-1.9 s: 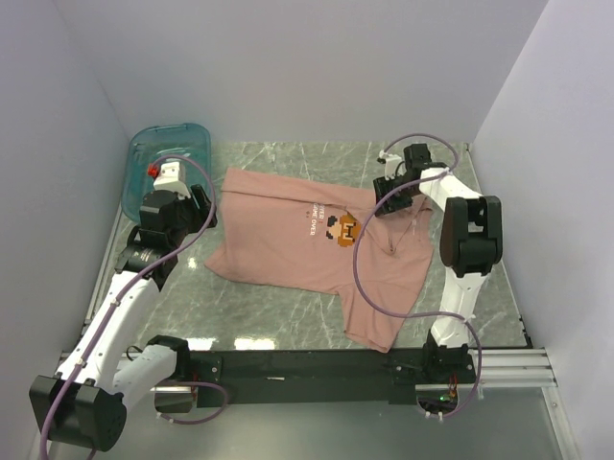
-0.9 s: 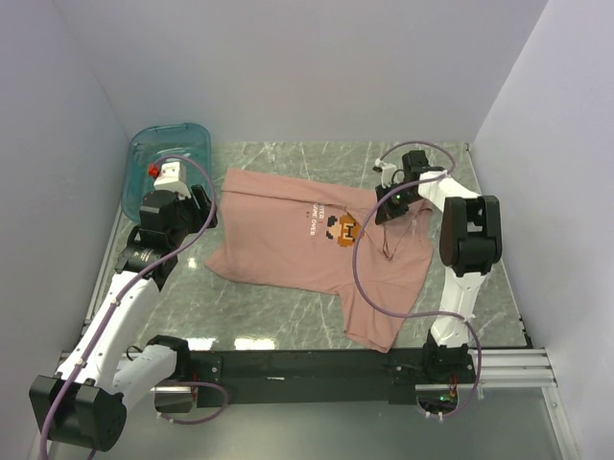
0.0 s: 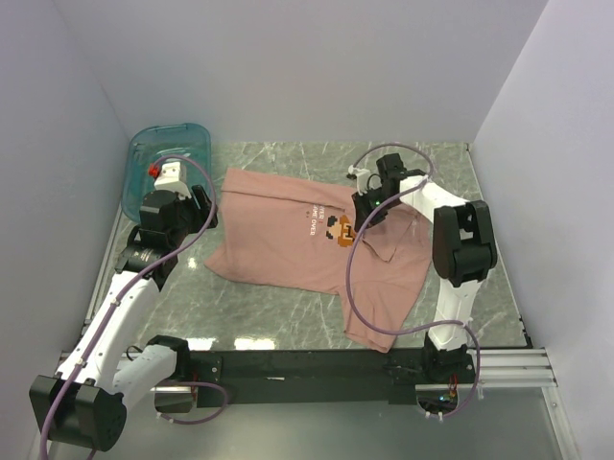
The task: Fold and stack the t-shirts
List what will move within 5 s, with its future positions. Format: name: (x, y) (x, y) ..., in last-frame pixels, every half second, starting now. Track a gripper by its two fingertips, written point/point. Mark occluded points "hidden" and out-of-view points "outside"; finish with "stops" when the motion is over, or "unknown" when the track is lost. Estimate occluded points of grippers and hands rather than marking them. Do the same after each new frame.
robot's left gripper: (194, 209)/(216, 206) (195, 209)/(216, 206) (195, 209)/(216, 206) (190, 211)/(219, 206) (210, 270)/(224, 254) (206, 273)/(213, 257) (207, 264)/(207, 264) (200, 284)/(204, 273) (194, 295)/(203, 272) (198, 283)/(205, 269) (204, 277)/(204, 276)
robot's right gripper: (356, 230)/(356, 230) (349, 232)/(349, 232) (345, 234)/(345, 233) (371, 227)/(377, 221) (404, 219)/(413, 218) (402, 218)/(411, 217) (401, 218)/(410, 217) (401, 219)/(410, 218) (385, 242)/(391, 236) (392, 313)/(388, 298) (398, 331)/(390, 320)

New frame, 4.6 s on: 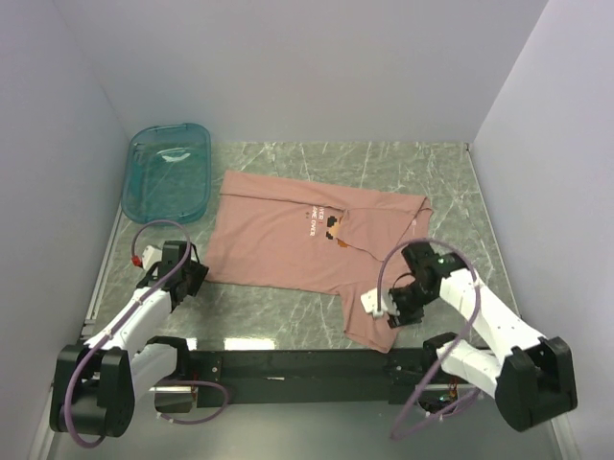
pink printed t-shirt: (323, 246) (323, 246) (323, 246) (323, 246) (322, 244) (320, 240) (319, 236) (320, 226) (321, 223) stops
robot's left gripper: (200, 281)/(205, 270) (204, 277)/(204, 277) (204, 277)/(204, 277) (204, 278)/(204, 278) (203, 277)/(203, 277) (201, 276)/(201, 276) (202, 264)/(202, 264) (203, 241)/(203, 241) (210, 220)/(210, 220) (213, 208)/(213, 208) (217, 203)/(217, 203)
robot's right gripper: (394, 326)/(388, 312) (396, 334)/(388, 324) (395, 344)/(381, 333) (386, 348)/(382, 345) (379, 331)/(379, 331) (388, 283)/(388, 283) (401, 249)/(401, 249) (424, 221)/(424, 221) (427, 213)/(427, 213) (427, 210)/(427, 210) (426, 206)/(426, 206)

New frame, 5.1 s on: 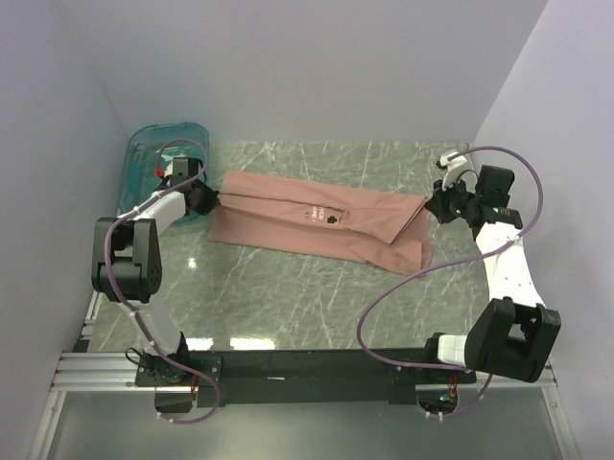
robot's left gripper: (218, 203)/(218, 203) (219, 205)/(219, 205) (220, 205)/(220, 205) (220, 204)/(220, 204) (220, 204)/(220, 204) (220, 205)/(220, 205) (220, 206)/(220, 206) (221, 205)/(225, 200) (224, 195)/(238, 181) (210, 172)/(229, 160) (183, 209)/(213, 200)
robot's right gripper: (426, 205)/(426, 205) (425, 199)/(425, 199) (419, 190)/(419, 190) (414, 186)/(414, 186) (411, 183)/(411, 183) (407, 179)/(407, 179) (402, 180)/(402, 180) (398, 178)/(407, 176) (385, 203)/(392, 200) (379, 225)/(386, 219) (382, 225)/(390, 218)

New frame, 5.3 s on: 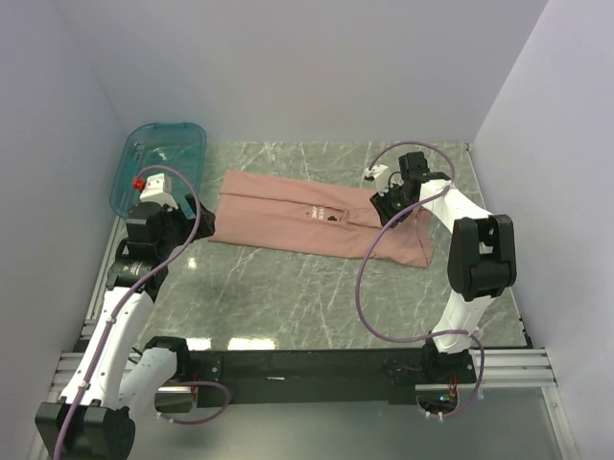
robot's right gripper: (383, 225)/(390, 219) (384, 225)/(391, 218) (384, 225)/(391, 218) (383, 228)/(390, 221) (381, 229)/(386, 223) (383, 225)/(383, 225) (377, 203)/(377, 203) (368, 196)/(368, 196) (363, 185)/(369, 180) (392, 197)/(400, 194) (423, 244)/(431, 245)

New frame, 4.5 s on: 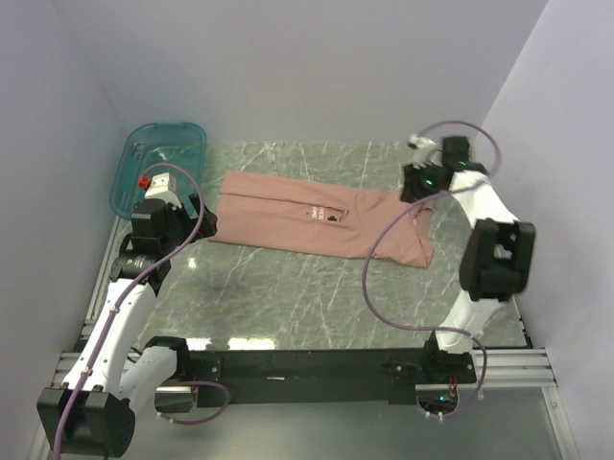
pink printed t-shirt: (321, 218) (321, 218) (321, 218) (322, 219) (323, 219) (325, 219) (326, 219) (326, 219) (316, 232) (313, 237) (313, 237)
robot's left gripper: (184, 224)/(215, 217) (189, 224)/(219, 218) (189, 224)/(219, 218) (189, 224)/(219, 218) (190, 224)/(220, 218) (211, 244)/(233, 235) (219, 260)/(234, 246) (221, 240)/(223, 238) (215, 275)/(215, 275) (219, 286)/(231, 263) (254, 208)/(279, 200)
robot's right gripper: (399, 200)/(407, 197) (422, 245)/(431, 246) (418, 254)/(424, 255) (426, 256)/(426, 256) (435, 252)/(438, 252) (427, 239)/(435, 237) (412, 243)/(419, 240) stops

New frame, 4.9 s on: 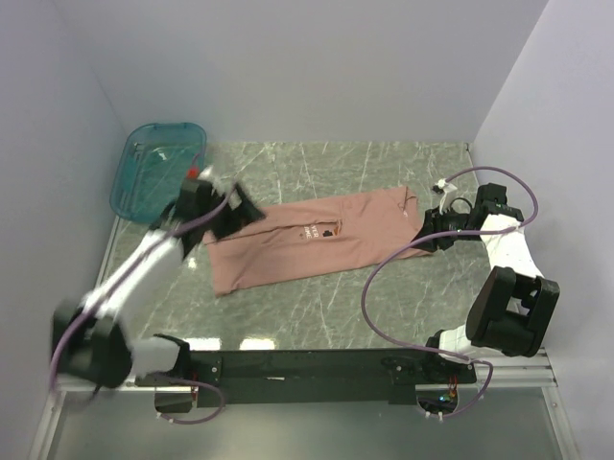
pink printed t-shirt: (313, 237) (313, 237) (313, 237) (313, 237) (306, 230) (289, 222) (272, 216) stops
robot's left gripper: (241, 229)/(266, 216) (319, 186)/(334, 198) (321, 189)/(334, 200) (322, 199)/(331, 205) (325, 201)/(325, 201) (277, 175)/(277, 175) (261, 174)/(271, 172) (198, 160)/(228, 158) (147, 213)/(184, 205) (139, 214)/(176, 204) (138, 214)/(176, 204)
robot's right gripper: (410, 244)/(417, 241) (413, 244)/(419, 241) (412, 245)/(418, 243) (413, 246)/(419, 244) (414, 246)/(420, 244) (414, 247)/(420, 244) (393, 248)/(399, 244) (300, 290)/(297, 278) (253, 291)/(250, 280) (242, 287)/(239, 278) (242, 287)/(242, 287)

